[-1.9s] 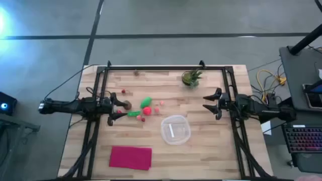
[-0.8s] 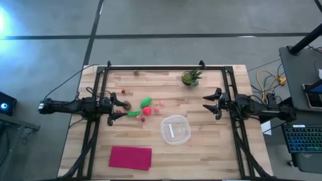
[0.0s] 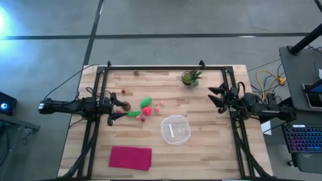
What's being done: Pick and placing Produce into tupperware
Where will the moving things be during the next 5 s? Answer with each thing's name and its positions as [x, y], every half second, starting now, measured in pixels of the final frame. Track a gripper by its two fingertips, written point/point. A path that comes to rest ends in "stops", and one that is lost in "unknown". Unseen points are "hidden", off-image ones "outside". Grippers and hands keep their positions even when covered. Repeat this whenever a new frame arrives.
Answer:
robot's left gripper: [128, 106]/[128, 114] [116, 86]/[117, 94] [111, 74]/[116, 79] [120, 91]/[124, 98] [115, 110]/[117, 117] [119, 110]/[118, 117] [122, 106]/[121, 114] [118, 110]/[121, 117] [119, 119]/[121, 125] [115, 114]/[117, 121] [122, 107]/[122, 115]
robot's right gripper: [209, 95]/[209, 88] [209, 94]/[209, 88] [211, 85]/[213, 81] stops

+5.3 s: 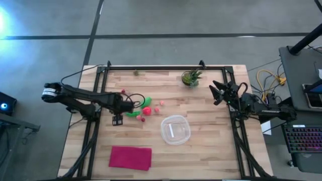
red strawberry: hidden hidden hidden hidden hidden hidden [162, 118] [172, 121] [172, 125] [172, 128] [172, 128]
robot's left gripper: [120, 108]/[120, 116] [121, 110]/[121, 118] [119, 111]/[120, 119] [119, 112]/[119, 117] [120, 113]/[120, 117] [147, 107]/[147, 111] [164, 117]/[163, 121] [173, 120]/[172, 124] [172, 119]/[171, 127] [139, 86]/[144, 92] [133, 86]/[135, 93]

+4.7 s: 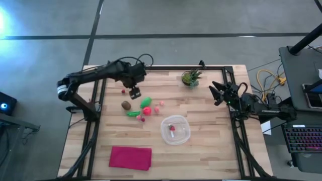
dark red cherry: [123, 92] hidden [123, 92] [123, 92] [123, 92] [123, 92] [123, 92] [123, 92] [132, 91] [146, 90] [164, 118]
robot's left gripper: [133, 83]/[136, 90] [125, 88]/[127, 95] [120, 87]/[123, 94] [121, 87]/[123, 93] [122, 85]/[125, 91] [123, 88]/[125, 94] [124, 88]/[126, 93] [124, 89]/[125, 92] [125, 86]/[125, 88] [147, 89]/[147, 92] [166, 117]/[166, 120]
robot's right gripper: [210, 86]/[212, 82] [210, 86]/[213, 82] [210, 86]/[213, 82] [209, 87]/[212, 83] [207, 88]/[211, 84] [207, 88]/[211, 84] [207, 88]/[211, 84] [207, 88]/[211, 84] [207, 88]/[211, 84] [208, 88]/[210, 85] [206, 93]/[207, 88]

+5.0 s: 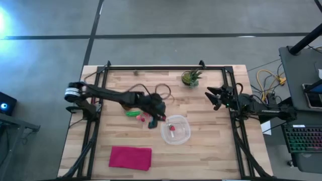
dark red cherry: [164, 118] [166, 130] [167, 133] stops
red strawberry: [136, 73] [136, 73] [136, 73] [136, 73] [136, 73] [136, 73] [136, 73] [136, 73] [136, 73] [139, 75] [155, 83]
robot's left gripper: [166, 117]/[166, 120] [171, 123]/[170, 128] [161, 91]/[163, 98] [133, 66]/[138, 68] [126, 62]/[131, 64] [130, 70]/[136, 71] [132, 69]/[138, 69] [133, 72]/[138, 73] [132, 73]/[137, 73] [135, 72]/[138, 73] [152, 79]/[153, 83]

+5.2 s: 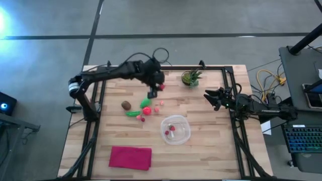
red strawberry: [162, 87] [167, 119] [167, 126] [166, 128] [166, 128] [166, 128] [166, 128] [166, 128] [166, 128] [166, 128] hidden
robot's left gripper: [162, 84]/[161, 89] [168, 116]/[167, 121] [168, 125]/[167, 130] [168, 123]/[166, 132] [159, 102]/[156, 110] [161, 97]/[159, 104] [161, 99]/[160, 106] [162, 101]/[162, 105] [164, 101]/[164, 103] [173, 104]/[172, 107] [175, 116]/[174, 121]
robot's right gripper: [204, 94]/[205, 91] [204, 99]/[204, 95] [204, 101]/[203, 97] [204, 100]/[203, 98] stops

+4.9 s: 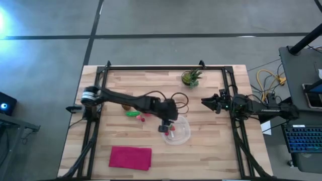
small pink fruit: hidden hidden hidden [157, 110] [158, 111] [158, 111] hidden hidden [172, 121] stops
robot's left gripper: [175, 117]/[174, 121] [164, 111]/[164, 118] [158, 107]/[156, 113] [159, 105]/[157, 111] [158, 106]/[157, 111] [159, 107]/[158, 109] [167, 111]/[167, 114] [173, 119]/[172, 124] [151, 108]/[150, 114] [150, 102]/[149, 111] [149, 106]/[147, 115]

